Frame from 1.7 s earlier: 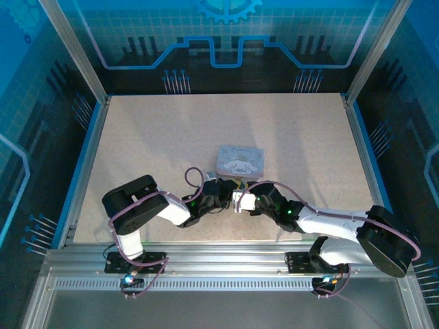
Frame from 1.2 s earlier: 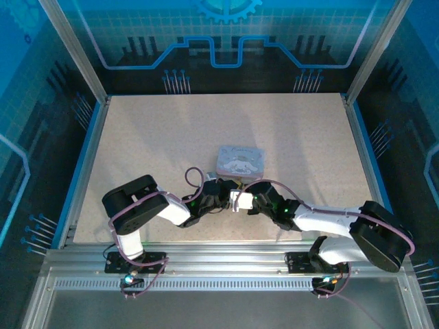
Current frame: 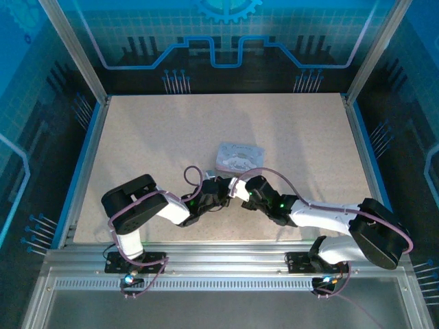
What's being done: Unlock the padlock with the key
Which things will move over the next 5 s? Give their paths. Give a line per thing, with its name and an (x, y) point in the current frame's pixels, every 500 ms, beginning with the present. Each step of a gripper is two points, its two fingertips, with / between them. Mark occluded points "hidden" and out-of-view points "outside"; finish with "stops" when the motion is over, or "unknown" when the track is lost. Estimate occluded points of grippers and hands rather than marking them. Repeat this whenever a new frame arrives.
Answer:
blue and pink tin box: (239, 161) (238, 163) (238, 167) (240, 169) (240, 170) (238, 169) (234, 166) (229, 162) stops
robot's left gripper: (238, 183)/(238, 183) (235, 187)/(237, 181) (216, 185)/(223, 175) (199, 173)/(212, 162) (209, 170)/(223, 163) (210, 171)/(223, 165) (205, 176)/(218, 170) (201, 178)/(214, 172) stops
robot's right gripper: (243, 187)/(243, 187) (239, 188)/(239, 188) (245, 191)/(245, 191) (251, 191)/(251, 191) (250, 198)/(250, 198) (253, 199)/(256, 200) (252, 187)/(259, 188) (243, 165)/(249, 166) (245, 179)/(250, 179) (243, 179)/(246, 180) (242, 179)/(245, 180)

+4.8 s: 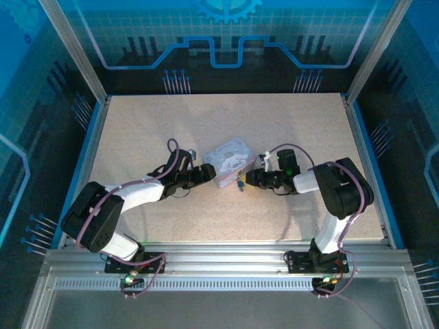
robot's left gripper: (200, 179)/(213, 173) (200, 179)/(213, 173) (199, 179)/(213, 174) (195, 188)/(209, 182) (195, 177)/(209, 171) (223, 159)/(239, 157) (229, 165)/(244, 164) stops
robot's right gripper: (242, 179)/(245, 180) (241, 179)/(243, 180) (241, 179)/(241, 179) (245, 178)/(245, 178) (247, 175)/(247, 175) (245, 178)/(245, 178) (246, 177)/(246, 177) (248, 176)/(248, 176) (247, 176)/(247, 176) (248, 173)/(248, 174) (250, 173)/(250, 173)

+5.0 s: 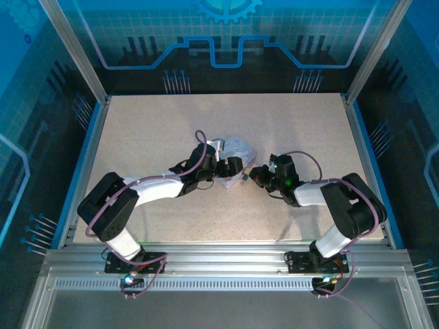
blue and pink tin box: (230, 162) (230, 161) (228, 162) (225, 166) (222, 167) stops
small blue padlock: (246, 175) (246, 175) (250, 171) (259, 176) (250, 194) (244, 207) (249, 202) stops
small silver key: (242, 182) (243, 182) (248, 178) (257, 184) (249, 202) (244, 215) (247, 208) stops
robot's left gripper: (226, 165)/(241, 164) (226, 166)/(240, 164) (225, 166)/(239, 164) (210, 163)/(225, 160) (198, 159)/(216, 156) (187, 159)/(205, 157) (180, 160)/(199, 157) (150, 154)/(171, 148) (131, 174)/(154, 168) (143, 159)/(165, 158) (145, 152)/(167, 152)
robot's right gripper: (250, 173)/(250, 173) (250, 172)/(250, 172) (252, 167)/(252, 167) (262, 174)/(262, 174) (249, 197)/(249, 197) (244, 204)/(244, 204) (256, 191)/(261, 192) (283, 163)/(300, 165) (294, 161)/(318, 163) (285, 155)/(307, 152) (283, 152)/(306, 149)

